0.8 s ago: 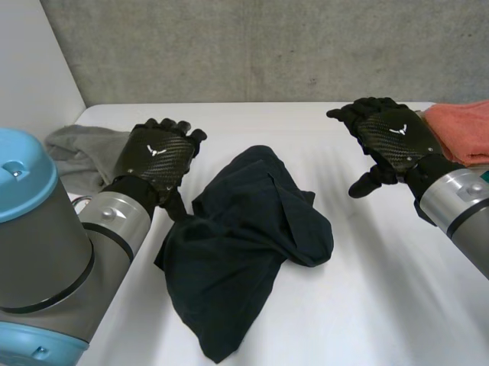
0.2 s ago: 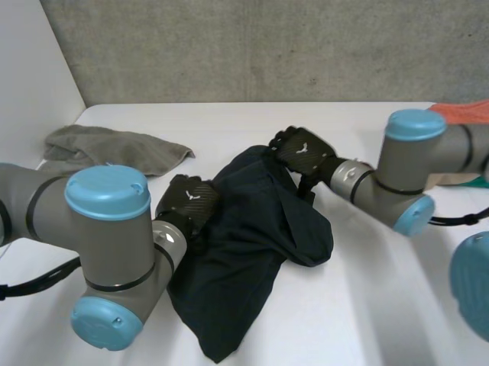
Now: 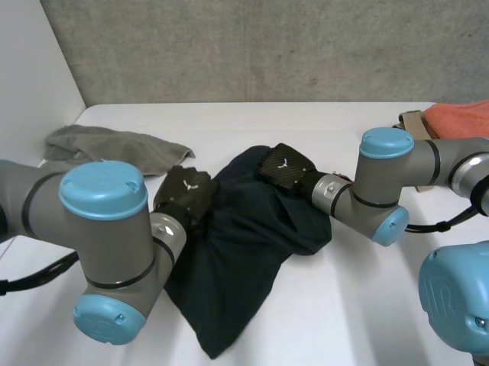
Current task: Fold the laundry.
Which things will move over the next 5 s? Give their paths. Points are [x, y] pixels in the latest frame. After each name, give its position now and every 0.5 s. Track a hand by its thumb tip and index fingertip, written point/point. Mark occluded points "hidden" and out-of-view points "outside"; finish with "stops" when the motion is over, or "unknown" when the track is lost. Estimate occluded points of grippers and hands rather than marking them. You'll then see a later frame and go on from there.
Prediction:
dark navy shorts: [241, 239] [302, 172] [265, 202] [250, 214] [249, 215] [260, 191] [270, 171] [265, 64] [257, 158] [257, 208] [258, 233]
left robot hand: [202, 227]/[216, 192] [231, 159]/[246, 131] [195, 148]/[209, 92] [146, 198]/[166, 129] [146, 265]/[167, 200] [178, 232]/[189, 192] [157, 117]/[168, 92] outside [171, 242]/[187, 217] [174, 228]/[192, 201] [177, 210]/[197, 180]
right robot hand: [279, 194]/[260, 174] [391, 120]/[378, 99] [339, 110]/[331, 54] [347, 168]/[325, 105] [339, 240]/[314, 195] [352, 198]/[334, 171] [379, 104]/[364, 81] outside [348, 224]/[329, 198] [353, 234]/[334, 210] [361, 246]/[340, 224]

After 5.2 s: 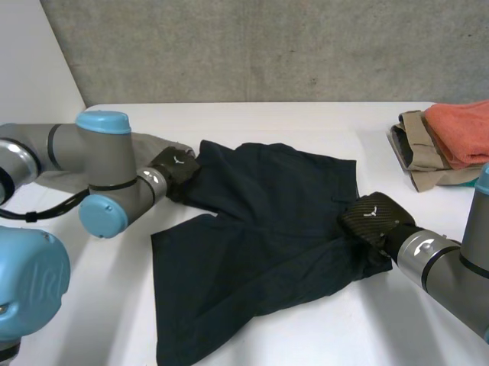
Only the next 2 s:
dark navy shorts: [258, 238] [246, 240] [248, 231] [248, 226] [267, 257]
left robot hand: [180, 201]/[196, 178] [164, 194]/[182, 166] [168, 279]/[199, 210] [175, 320]/[195, 274] [167, 349]/[202, 315]
right robot hand: [362, 249]/[342, 226] [348, 247]/[327, 225] [336, 207]/[322, 177] [341, 203]/[328, 175] [378, 291]/[360, 269]

